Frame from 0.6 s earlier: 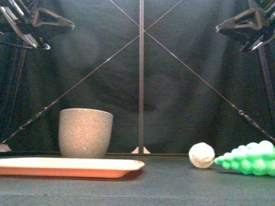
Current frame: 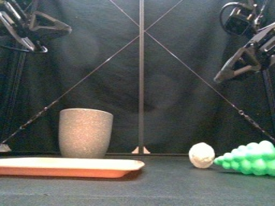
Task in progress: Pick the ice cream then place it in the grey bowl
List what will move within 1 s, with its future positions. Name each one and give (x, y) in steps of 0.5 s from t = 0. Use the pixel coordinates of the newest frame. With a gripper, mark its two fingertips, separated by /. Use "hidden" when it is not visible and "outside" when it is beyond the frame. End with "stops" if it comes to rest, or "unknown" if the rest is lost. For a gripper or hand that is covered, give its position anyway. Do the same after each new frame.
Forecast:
right gripper: (216, 81)/(215, 80) (211, 119)/(208, 116) (218, 141)/(199, 141)

